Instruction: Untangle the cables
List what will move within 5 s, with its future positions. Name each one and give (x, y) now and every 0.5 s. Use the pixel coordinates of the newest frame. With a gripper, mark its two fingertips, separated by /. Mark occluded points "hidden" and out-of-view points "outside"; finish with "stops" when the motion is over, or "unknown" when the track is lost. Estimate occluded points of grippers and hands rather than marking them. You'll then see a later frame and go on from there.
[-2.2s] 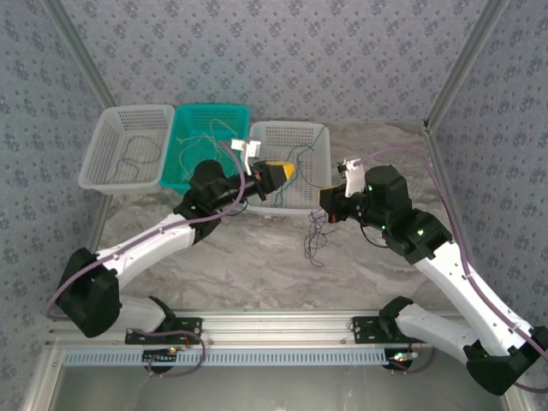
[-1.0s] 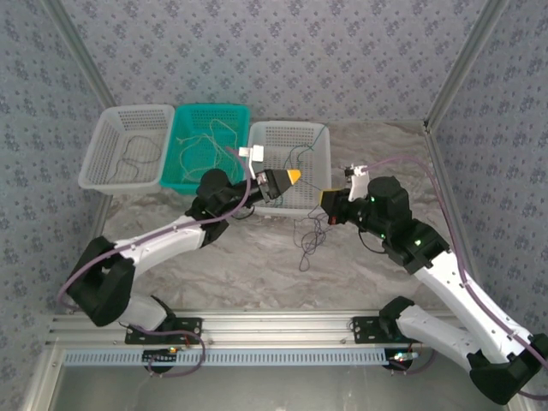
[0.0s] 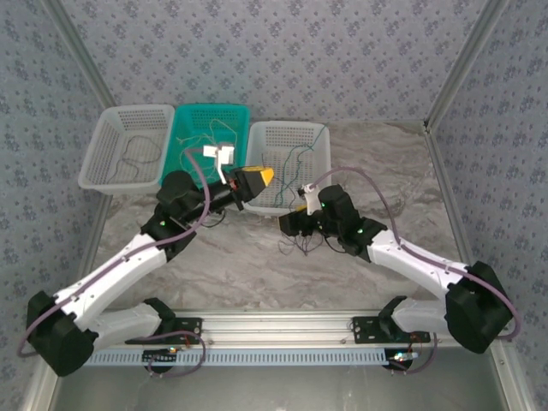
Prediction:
thin purple cable: (290, 218) (264, 203) (237, 192) (199, 192) (179, 195) (182, 193) (183, 190) (184, 186) (176, 166) (130, 142) (92, 136)
thin purple cable: (300, 239) (303, 229) (295, 223) (265, 227) (239, 234) (237, 235) (245, 234) (257, 233) (297, 231) (339, 236) (341, 237)
robot's left gripper: (272, 171)/(272, 171) (170, 138)/(170, 138) (145, 134)/(145, 134) (90, 89)/(90, 89) (124, 89)/(124, 89) (134, 93)/(134, 93) (135, 95)/(135, 95) (106, 89)/(106, 89) (53, 78)/(53, 78) outside outside
robot's right gripper: (280, 218)/(296, 211) (317, 232)/(321, 232) (346, 214)/(346, 215) (371, 245)/(371, 246) (262, 208)/(280, 197) (216, 249)/(227, 230) (208, 258)/(214, 239) (233, 243)/(234, 243) (308, 229)/(309, 229) (362, 227)/(363, 227) (365, 232)/(365, 232)

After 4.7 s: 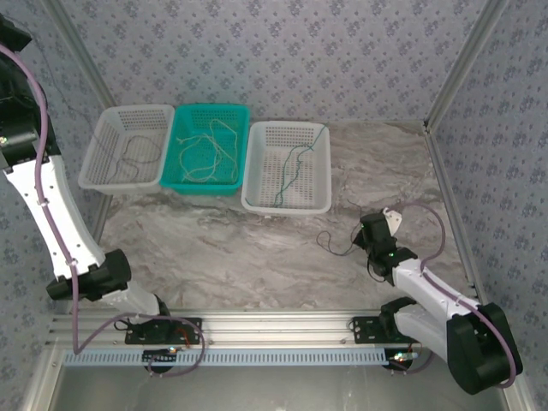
thin purple cable: (89, 128) (95, 143) (129, 164) (132, 168) (134, 173) (135, 176) (134, 176) (134, 176) (132, 169) (127, 156) (128, 150)
thin purple cable: (346, 236) (337, 237) (321, 241) (321, 241) (321, 242) (322, 242) (325, 243) (327, 244) (327, 244) (326, 244) (331, 245)
robot's left gripper: outside outside (95, 106)/(114, 86) (73, 158)/(91, 130) (105, 229)/(116, 202) (92, 228)/(102, 201) (99, 210)/(105, 192) (104, 203)/(107, 193) (93, 184)/(93, 184) (76, 109)/(76, 109) (94, 113)/(108, 93)
robot's right gripper: (371, 231)/(371, 232) (356, 225)/(356, 226) (335, 223)/(336, 223) (333, 222)/(334, 222) stops

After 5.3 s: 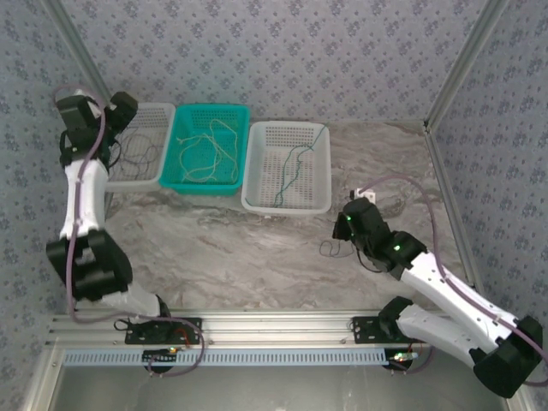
thin purple cable: (337, 244) (349, 201) (295, 156) (308, 161) (315, 166) (277, 163) (157, 113) (105, 83) (140, 99) (129, 114) (118, 118)
robot's left gripper: (114, 123)/(130, 101) (247, 138)/(264, 152) (316, 173)/(327, 197) (307, 173)/(329, 183) (291, 182)/(291, 182) (231, 160)/(231, 160) (128, 42)/(128, 42) (76, 0)/outside (79, 34)/(79, 34) (54, 41)/(55, 41) outside
robot's right gripper: (342, 216)/(343, 216) (346, 167)/(347, 167) (312, 144)/(313, 143) (345, 124)/(345, 125) (379, 120)/(379, 120) (393, 135)/(393, 136) (287, 147)/(305, 155) (298, 164)/(316, 171) (311, 171)/(331, 178) (303, 175)/(323, 182) (296, 172)/(316, 179)

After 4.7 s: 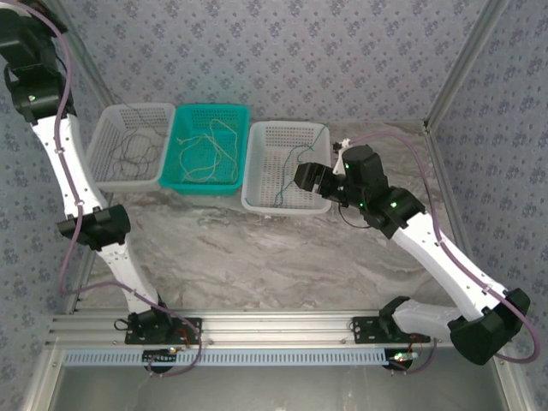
thin purple cable: (120, 104) (116, 128) (118, 139) (134, 160) (150, 178) (151, 179) (156, 179) (171, 183) (205, 180) (239, 166) (240, 163)
robot's left gripper: outside (62, 30)/(62, 30) (94, 96)/(112, 78) (109, 133)/(123, 114) (124, 157)/(125, 156) (137, 164)/(158, 144) (160, 155)/(176, 143) (169, 142)/(183, 131) (139, 163)/(165, 151) (164, 159)/(184, 157) (232, 166)/(247, 183)
robot's right gripper: (297, 173)/(318, 180) (293, 175)/(314, 182) (291, 178)/(312, 184) (295, 176)/(316, 182) (303, 184)/(324, 189) (299, 186)/(319, 192) (228, 178)/(249, 168) (179, 166)/(191, 153) (220, 132)/(221, 132) (257, 115)/(258, 116) (238, 112)/(239, 112)

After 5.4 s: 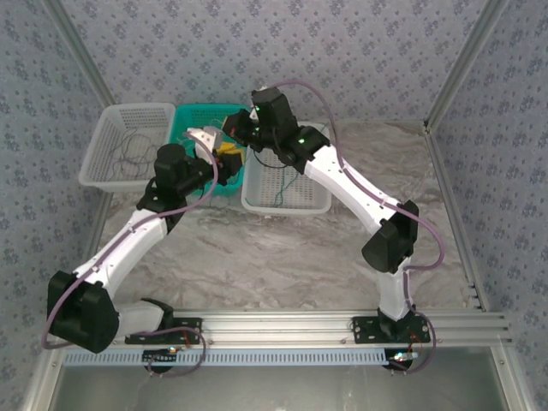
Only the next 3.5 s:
thin purple cable: (241, 160) (200, 123) (143, 127) (138, 145) (141, 150) stops
robot's left gripper: (235, 147)/(243, 151) (198, 100)/(198, 100) (131, 73)/(131, 73) (112, 119)/(133, 112) (133, 152)/(158, 141) (151, 209)/(181, 204) (151, 201)/(180, 196) (152, 200)/(181, 195)
robot's right gripper: (226, 126)/(226, 126) (236, 133)/(261, 144) (287, 152)/(310, 158) (293, 163)/(316, 172) (342, 177)/(374, 185) (376, 202)/(406, 208) (367, 200)/(396, 202) (366, 196)/(395, 198)

